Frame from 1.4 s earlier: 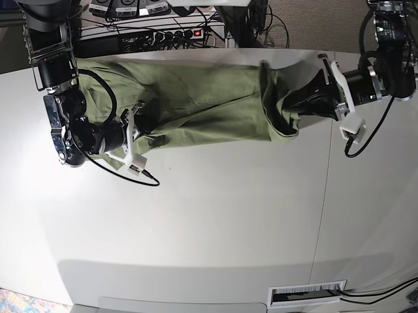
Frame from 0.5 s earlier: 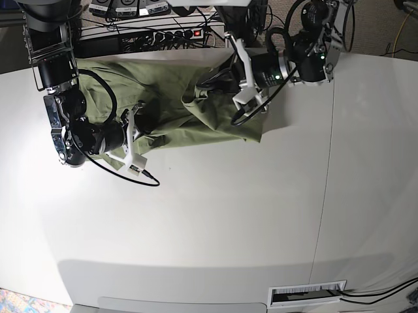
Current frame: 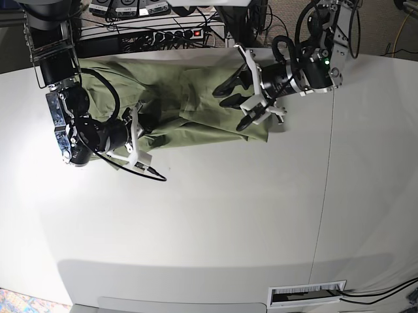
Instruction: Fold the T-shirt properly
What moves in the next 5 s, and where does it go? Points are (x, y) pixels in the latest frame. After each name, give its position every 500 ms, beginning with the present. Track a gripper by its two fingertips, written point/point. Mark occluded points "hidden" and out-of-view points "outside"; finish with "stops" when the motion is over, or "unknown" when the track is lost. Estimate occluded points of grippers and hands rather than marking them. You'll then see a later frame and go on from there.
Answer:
robot's left gripper: (220, 105)/(214, 96) (241, 105)/(240, 105) (243, 118)/(243, 118) (243, 118)/(243, 117) (243, 117)/(243, 117) stops
robot's right gripper: (148, 114)/(147, 116) (113, 141)/(111, 142) (88, 112)/(79, 116) (98, 102)/(89, 106) (100, 107)/(91, 109) (108, 107)/(100, 108) (118, 106)/(113, 106) (80, 113)/(72, 113) (81, 109)/(73, 109) (89, 107)/(81, 107) (115, 111)/(106, 112)

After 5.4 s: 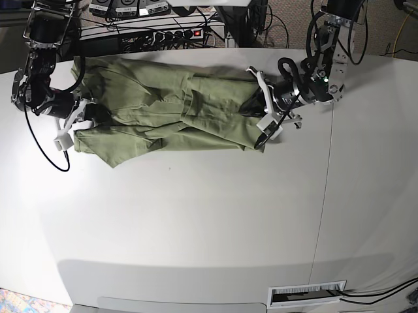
olive green T-shirt: (166, 109) (146, 110) (127, 111) (128, 113) (147, 121) (169, 133) (191, 144) (197, 152) (201, 157) stops
robot's left gripper: (241, 115)/(240, 114) (210, 95)/(209, 95) (189, 98)/(188, 97) (193, 96)/(193, 95) (193, 97)/(193, 96) (197, 103)/(196, 102) (210, 118)/(209, 118) (228, 137)/(228, 137) (214, 128)/(213, 127) stops
robot's right gripper: (108, 107)/(106, 107) (56, 130)/(55, 130) (46, 131)/(45, 131) (102, 130)/(101, 130) (161, 131)/(160, 131) (209, 119)/(208, 119) (194, 135)/(191, 139) (135, 151)/(131, 154) (156, 148)/(144, 155) (154, 159)/(142, 164) (154, 166)/(154, 166)

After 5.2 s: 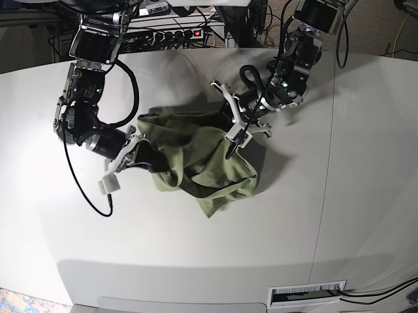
olive green T-shirt: (201, 156) (206, 158) (210, 162) (215, 162) (217, 161) (217, 161) (217, 161) (217, 161) (217, 161) (217, 161) (222, 160)
robot's left gripper: (213, 127)/(213, 127) (214, 128)/(214, 128) (219, 133)/(219, 132) (239, 140)/(239, 140) (247, 149)/(238, 141) (259, 142)/(250, 135) (237, 119)/(228, 110) (235, 133)/(225, 124) (237, 132)/(224, 120) (234, 142)/(233, 141) (265, 146)/(264, 145)
robot's right gripper: (167, 160)/(166, 160) (195, 136)/(194, 137) (216, 122)/(216, 122) (192, 138)/(192, 138) (204, 120)/(204, 121) (201, 123)/(200, 123) (199, 136)/(198, 136) (202, 134)/(202, 134) (205, 133)/(205, 133) (205, 132)/(205, 133) (180, 149)/(176, 153)

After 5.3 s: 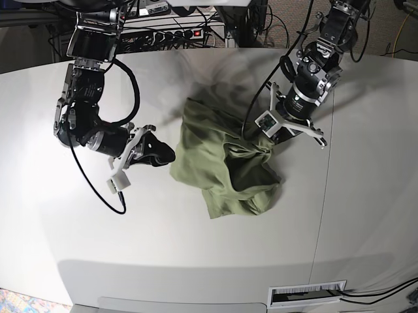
olive green T-shirt: (225, 159) (234, 157) (242, 157) (243, 158) (243, 158) (243, 158) (243, 158) (248, 164) (270, 175) (273, 182) (272, 183)
robot's left gripper: (275, 146)/(274, 145) (298, 149)/(298, 147) (311, 149)/(310, 148) (352, 185)/(340, 176) (301, 152)/(300, 152) (247, 129)/(246, 128) (233, 116)/(233, 116) (245, 121)/(244, 120) (294, 137)/(294, 137) (310, 159)/(310, 159) (289, 174)/(288, 174)
robot's right gripper: (171, 150)/(166, 153) (176, 151)/(174, 152) (178, 153)/(176, 154) (173, 171)/(171, 172) (197, 194)/(197, 195) (197, 202)/(197, 203) (197, 200)/(197, 200) (195, 183)/(194, 184) (195, 182)/(194, 182) (198, 182)/(198, 182) (197, 193)/(196, 193)

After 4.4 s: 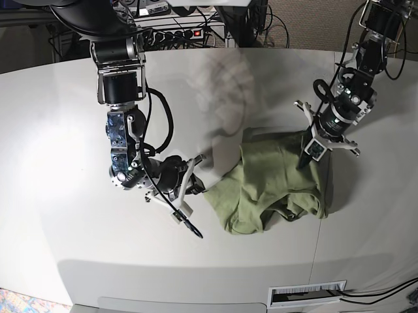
robot's left gripper: (306, 155)/(306, 155) (295, 173)/(294, 173) (258, 169)/(258, 169) (239, 162)/(239, 162) (265, 166)/(264, 165) (314, 137)/(312, 136) (344, 84)/(343, 83) (336, 23)/(334, 23) outside outside outside
robot's right gripper: (198, 181)/(198, 181) (197, 193)/(196, 193) (202, 192)/(201, 192) (197, 189)/(197, 189) (166, 195)/(166, 195) (160, 142)/(160, 142) (132, 101)/(132, 101) (113, 41)/(113, 41) outside outside outside

